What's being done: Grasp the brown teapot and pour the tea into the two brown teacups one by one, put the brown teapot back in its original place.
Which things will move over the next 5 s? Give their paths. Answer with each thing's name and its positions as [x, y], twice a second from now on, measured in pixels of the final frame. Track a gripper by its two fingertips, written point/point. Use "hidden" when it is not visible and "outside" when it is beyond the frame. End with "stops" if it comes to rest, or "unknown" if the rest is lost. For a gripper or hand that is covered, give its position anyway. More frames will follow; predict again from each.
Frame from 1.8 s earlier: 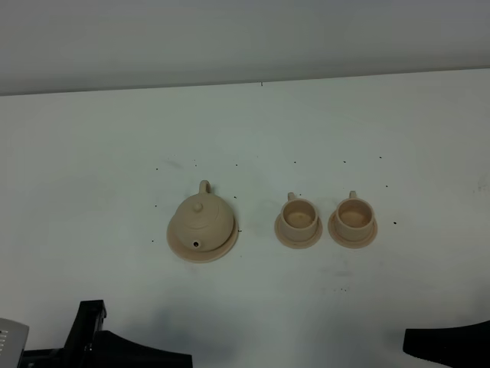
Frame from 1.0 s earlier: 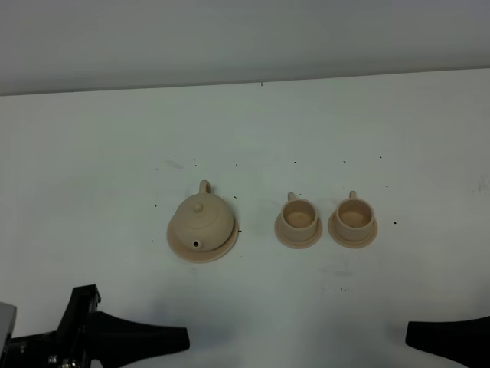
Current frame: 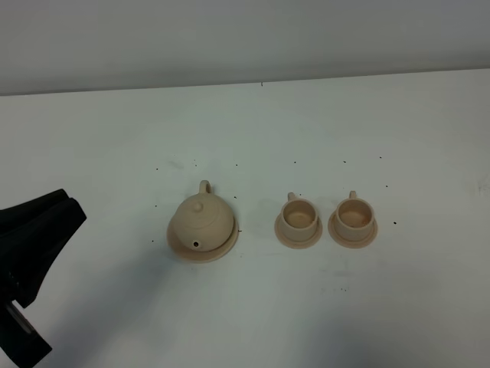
left gripper: [64, 194]/[81, 210] [72, 214]/[86, 228] [86, 210]/[100, 224] [115, 149]/[121, 162] [142, 108]/[143, 119] [197, 122]/[200, 130] [227, 144]/[229, 151] [229, 160]/[231, 166] [230, 169]/[231, 176] [227, 176]/[228, 183] [224, 179]/[225, 187]

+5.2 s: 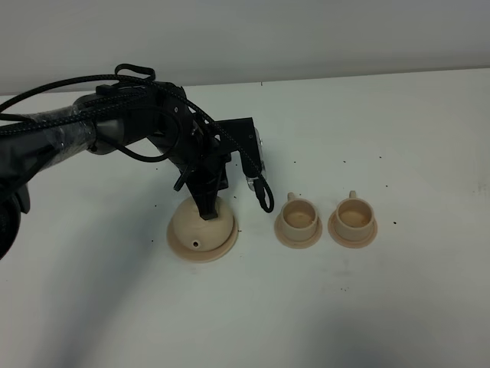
left gripper: [223, 180]/[224, 187] [218, 182]/[218, 189] [215, 182]/[214, 189] [211, 182]/[210, 189] [203, 180]/[202, 188] [196, 177]/[194, 185] [192, 182]/[188, 190] [190, 184]/[186, 192] [191, 170]/[187, 178] [198, 145]/[194, 152] [191, 134]/[176, 143]

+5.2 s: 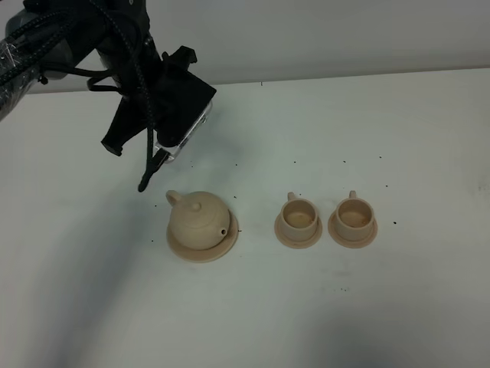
left gripper: [185, 134]/[166, 143] [185, 138]/[163, 151] [185, 145]/[159, 161] [184, 159]/[157, 176] [184, 175]/[159, 191] [186, 182]/[161, 199] [185, 183]/[161, 199] [185, 187]/[165, 203] [184, 190]/[168, 204] [182, 192]/[170, 203] [179, 194]/[172, 201]

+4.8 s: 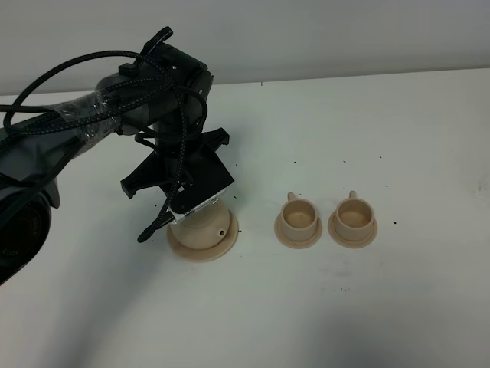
brown teapot: [199, 220] [199, 220] [199, 220] [199, 221] [199, 221] [200, 222] [201, 222] [209, 224] [217, 223] [221, 219] [221, 212]
large brown saucer: [203, 233] [203, 233] [203, 233] [203, 233] [203, 233] [203, 233] [204, 234] [209, 235] [214, 235] stops
left gripper: [180, 193]/[171, 202] [178, 195]/[172, 201] [177, 195]/[172, 201] [177, 195]/[171, 201] [178, 196]/[173, 202] [179, 196]/[174, 203] [179, 197]/[174, 203] [183, 201]/[178, 209] [188, 205]/[184, 213] [191, 202]/[187, 209] [189, 194]/[186, 202]

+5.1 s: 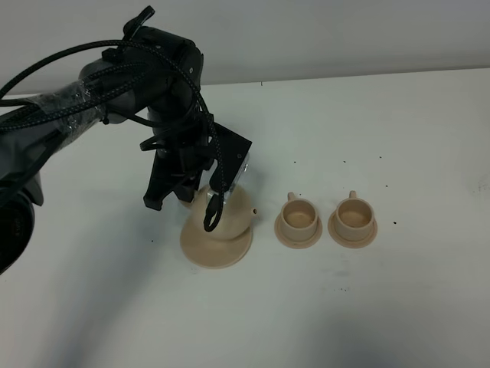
brown teapot: [221, 211] [220, 188] [226, 176] [253, 175] [293, 168] [317, 167] [322, 173] [324, 178] [315, 174] [317, 159] [321, 157]
left gripper: [189, 193]/[186, 201] [186, 173]/[183, 180] [191, 163]/[188, 171] [217, 162]/[215, 170] [258, 155]/[255, 162] [282, 155]/[279, 162] [289, 160]/[286, 167] [292, 164]/[289, 171] [285, 159]/[282, 167] [290, 142]/[287, 150] [297, 137]/[293, 144]

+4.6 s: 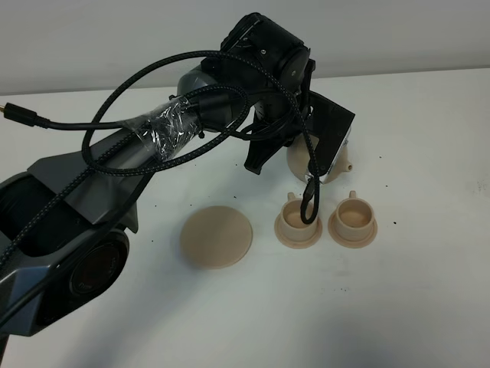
brown teapot: [317, 156] [322, 157] [325, 158] [325, 159] [325, 159] [325, 161] [329, 168] [329, 163] [331, 162] [336, 161] [341, 163]
left gripper: [291, 139]/[288, 146] [298, 136]/[295, 144] [305, 134]/[301, 141] [307, 132]/[304, 140] [309, 131]/[305, 138] [311, 131]/[307, 138] [317, 137]/[314, 144] [319, 132]/[315, 139] [322, 131]/[319, 138] [328, 131]/[324, 138] [332, 132]/[328, 139]

